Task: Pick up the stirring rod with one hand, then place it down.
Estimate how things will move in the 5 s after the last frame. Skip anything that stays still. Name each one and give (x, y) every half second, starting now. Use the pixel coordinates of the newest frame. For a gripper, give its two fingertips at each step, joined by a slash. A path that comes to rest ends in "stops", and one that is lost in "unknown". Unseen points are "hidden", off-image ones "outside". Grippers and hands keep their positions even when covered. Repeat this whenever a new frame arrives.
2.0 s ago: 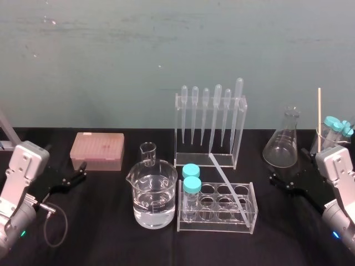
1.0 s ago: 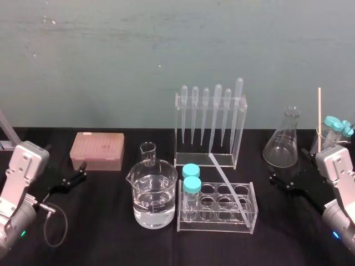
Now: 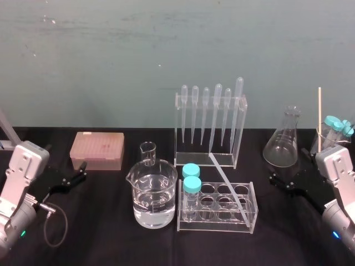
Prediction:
translucent white stirring rod: (230, 190) (230, 190) (230, 190) (230, 190) (230, 190) (230, 190) (230, 190) (231, 189) (232, 185) (239, 162) (252, 129)
robot's right gripper: (269, 166)/(300, 151) (269, 144)/(302, 127) (225, 150)/(253, 123) (206, 165)/(227, 143) (203, 174)/(222, 157) (203, 174)/(223, 156) (205, 171)/(220, 158) (211, 167)/(216, 163) (214, 166)/(216, 165) (224, 136)/(226, 134) (248, 100)/(250, 98)

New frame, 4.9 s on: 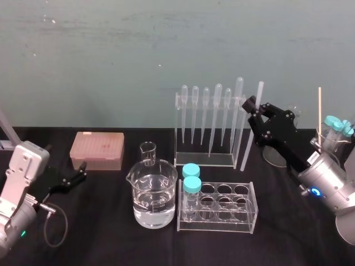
translucent white stirring rod: (252, 126) (255, 138) (254, 138) (254, 138) (254, 138) (254, 138) (254, 138) (254, 138) (254, 138) (254, 138) (254, 142)
robot's right gripper: (246, 100)/(248, 98) (249, 113)/(251, 111) stops

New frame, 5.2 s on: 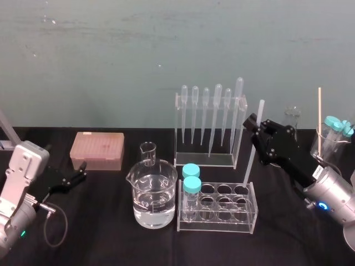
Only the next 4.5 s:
translucent white stirring rod: (254, 144) (248, 156) (241, 167) (235, 177) (233, 183) (233, 185) (232, 189) stops
robot's right gripper: (246, 118)/(248, 117) (237, 134)/(238, 132) (230, 142)/(232, 140) (220, 154)/(222, 153) (215, 162)/(216, 160) (215, 161)/(216, 160) (210, 163)/(217, 155) (206, 168)/(221, 150) (224, 119)/(247, 98) (253, 144)/(279, 135)

